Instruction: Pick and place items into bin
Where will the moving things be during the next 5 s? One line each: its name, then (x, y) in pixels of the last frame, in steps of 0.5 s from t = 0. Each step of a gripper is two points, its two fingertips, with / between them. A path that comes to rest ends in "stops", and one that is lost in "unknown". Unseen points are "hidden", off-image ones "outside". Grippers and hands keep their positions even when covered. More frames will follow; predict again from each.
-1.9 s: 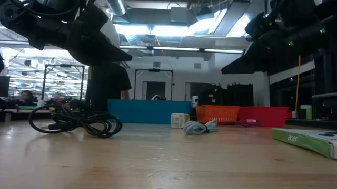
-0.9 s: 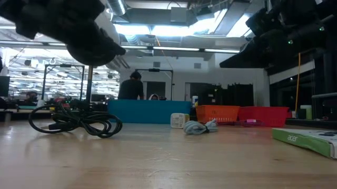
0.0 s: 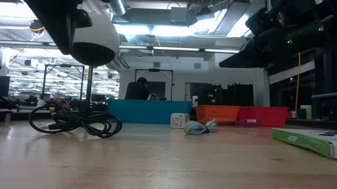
robot's left gripper: (67, 55)/(67, 55) (63, 55)/(59, 52) (39, 58)/(29, 54) outside outside outside outside outside outside outside (23, 85)/(11, 87)

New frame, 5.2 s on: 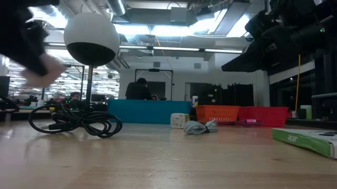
pink charger block: (44, 71) (97, 64) (147, 60) (165, 54) (174, 50) (181, 47) (185, 42) (186, 39) (186, 38) (185, 41) (185, 42)
robot's left gripper: (56, 75)/(48, 75) (105, 68)/(100, 70) (152, 62)/(149, 63) (173, 54)/(170, 54) (177, 43)/(175, 41) (184, 48)/(184, 46) (188, 43)/(188, 41) (189, 41)/(189, 38) (189, 42)/(189, 39) (188, 45)/(189, 43) (189, 43)/(189, 40)
robot's right gripper: (221, 71)/(221, 71) (221, 70)/(221, 70) (222, 70)/(221, 70) (221, 77)/(221, 77) (213, 56)/(213, 56) (210, 54)/(209, 56) (202, 53)/(202, 56) (184, 55)/(185, 56) (183, 52)/(185, 54) stops

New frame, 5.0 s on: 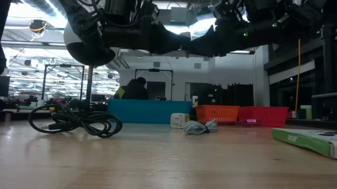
pink charger block: (185, 42) (185, 42) (185, 42) (187, 43) (198, 49) (209, 55) (227, 63) (245, 69) (257, 76) (257, 91) (258, 100)
robot's left gripper: (189, 43)/(189, 40) (189, 43)/(189, 40) (189, 44)/(189, 40) (179, 43)/(178, 39) (170, 54)/(169, 52) (161, 58)/(161, 58) (164, 52)/(164, 52) (167, 40)/(167, 40) (168, 36)/(167, 36) stops
robot's right gripper: (182, 50)/(184, 52) (183, 52)/(184, 53) (183, 52)/(184, 53) (183, 52)/(184, 53) (189, 50)/(191, 52) (206, 64)/(210, 64) (223, 76)/(228, 76) (242, 72)/(249, 72) (253, 79)/(260, 79) (257, 99)/(265, 98) (258, 110)/(266, 109)

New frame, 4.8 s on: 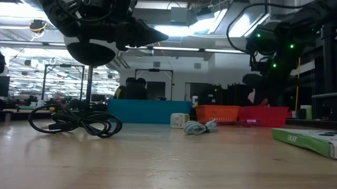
pink charger block: (258, 99) (258, 101) (261, 109) hidden hidden hidden hidden hidden hidden hidden hidden
robot's left gripper: (167, 36)/(167, 37) (168, 36)/(167, 36) (168, 36)/(167, 37) (167, 37)/(167, 37) (167, 43)/(167, 43) (167, 45)/(167, 45) (166, 46)/(166, 46) (161, 49)/(161, 49) (156, 56)/(156, 56) (156, 56)/(156, 56) (145, 54)/(145, 54)
robot's right gripper: (256, 107)/(264, 106) (255, 109)/(263, 108) (254, 109)/(264, 108) (251, 107)/(260, 106) (233, 91)/(241, 91) (213, 64)/(217, 65) (212, 54)/(212, 54) (217, 64)/(216, 64) (218, 64)/(218, 64) (213, 58)/(213, 58) (211, 57)/(211, 58)

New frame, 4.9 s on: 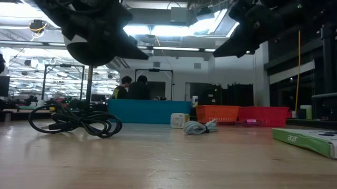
bundled white cable: (200, 128) (200, 128) (200, 128) (199, 128) (196, 121) (193, 111) (190, 100) (185, 65) (182, 53) (179, 50) (171, 48)
robot's left gripper: (148, 58)/(147, 58) (140, 53)/(140, 53) (140, 53)/(140, 53) (140, 53)/(140, 53) (140, 53)/(140, 53) (140, 53)/(140, 53) (140, 53)/(140, 53) (143, 57)/(142, 56) (165, 54)/(164, 52) (166, 47)/(164, 43) (167, 45)/(164, 40)
robot's right gripper: (214, 57)/(213, 57) (207, 79)/(204, 80) (215, 111)/(207, 109) (218, 139)/(209, 135) (215, 138)/(214, 138) (213, 131)/(213, 131) (209, 118)/(209, 118) (192, 86)/(192, 86) (187, 79)/(187, 79) (184, 74)/(184, 74) (173, 74)/(173, 74)

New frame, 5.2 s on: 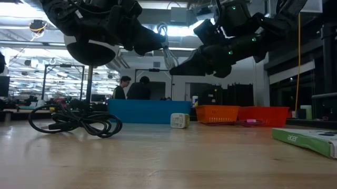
bundled white cable: (166, 48) (166, 48) (166, 51) (164, 60) (159, 68) (153, 75) (147, 80) (145, 88) (148, 96) (149, 99) (151, 101)
robot's left gripper: (167, 44)/(165, 39) (167, 37)/(167, 37) (167, 42)/(167, 42) (164, 53)/(164, 52) (161, 62)/(161, 62) (156, 69)/(156, 70) (150, 74)/(150, 74) (147, 83)/(147, 83) (151, 96)/(151, 96) (152, 97)/(153, 97) (153, 97)/(154, 99)
robot's right gripper: (170, 74)/(170, 74) (169, 74)/(169, 74) (170, 75)/(170, 75) (172, 80)/(172, 79) (187, 63)/(187, 64) (190, 66)/(190, 66) (192, 71)/(192, 71) (191, 74)/(191, 74) stops

